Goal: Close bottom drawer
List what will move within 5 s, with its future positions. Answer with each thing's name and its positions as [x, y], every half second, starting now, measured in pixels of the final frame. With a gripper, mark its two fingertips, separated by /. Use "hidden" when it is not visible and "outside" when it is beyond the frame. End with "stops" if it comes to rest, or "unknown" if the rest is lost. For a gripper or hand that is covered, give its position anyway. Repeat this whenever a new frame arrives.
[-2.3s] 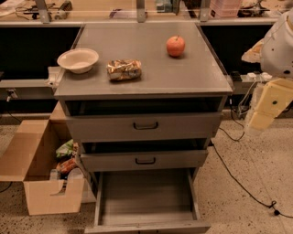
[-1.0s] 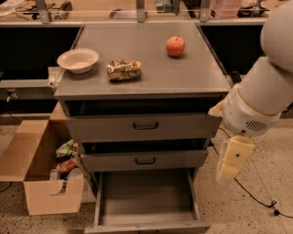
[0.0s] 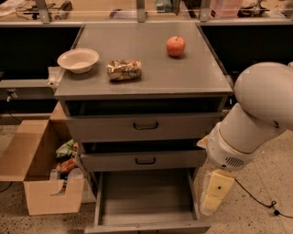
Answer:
robot gripper with yellow fingers: [197, 144]/[206, 213] [190, 160]/[196, 223] [178, 182]/[185, 232] [171, 198]/[179, 232] [168, 206]/[176, 232] [167, 210]/[175, 232] [171, 219]/[178, 232] [175, 230]/[181, 232] [177, 232]/[183, 232] stops

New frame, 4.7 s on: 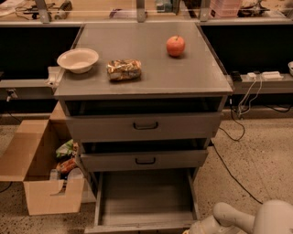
gray drawer with black handle: [147, 203] [147, 203] [147, 203] [147, 201] [146, 199] [146, 196] [146, 195] [146, 192] [146, 191] stops
robot gripper with yellow fingers: [179, 232]/[184, 232] [177, 232]/[181, 232] [175, 232]/[177, 232] [174, 232]/[176, 232] [174, 230]/[175, 232] [173, 227]/[174, 230] [173, 225]/[174, 228] [172, 220]/[173, 223] [172, 218]/[173, 220] [172, 216]/[173, 219] [170, 212]/[170, 215]

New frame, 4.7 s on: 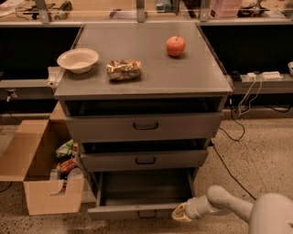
gray drawer with black handle: [146, 190] [146, 188] [146, 186] [146, 184] [146, 182] [146, 181] [146, 181] [145, 180] stops
robot gripper with yellow fingers: [172, 215]/[173, 218] [168, 210]/[169, 213] [167, 206]/[168, 209] [167, 202]/[168, 205] [168, 199]/[169, 201] [169, 197]/[170, 199] [169, 196]/[170, 199] [170, 195]/[171, 198] [170, 194]/[171, 197] [171, 193]/[172, 196] [172, 192]/[173, 195]

